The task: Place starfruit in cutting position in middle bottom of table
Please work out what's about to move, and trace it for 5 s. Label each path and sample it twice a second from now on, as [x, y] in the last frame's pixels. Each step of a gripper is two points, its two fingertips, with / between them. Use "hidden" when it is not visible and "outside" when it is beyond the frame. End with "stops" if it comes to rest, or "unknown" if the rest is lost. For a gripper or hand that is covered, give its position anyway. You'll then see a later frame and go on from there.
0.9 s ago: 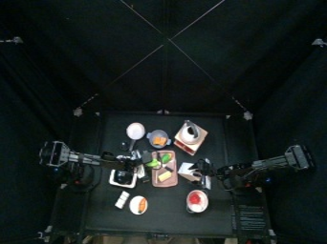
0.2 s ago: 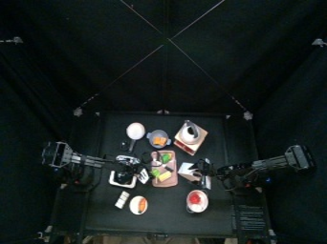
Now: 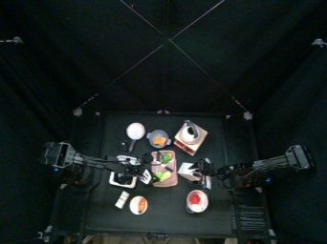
green starfruit: [158, 175] [164, 175] [170, 174] [168, 178] [166, 187] [165, 195] [165, 197] [166, 199] [167, 201] stops
robot's left gripper: [155, 176]/[159, 182] [163, 177]/[167, 182] [166, 174]/[171, 181] [162, 175]/[169, 183] [160, 193]/[169, 197] [159, 202]/[168, 204] [159, 202]/[168, 205] [159, 205]/[169, 207] [162, 211]/[172, 213] stops

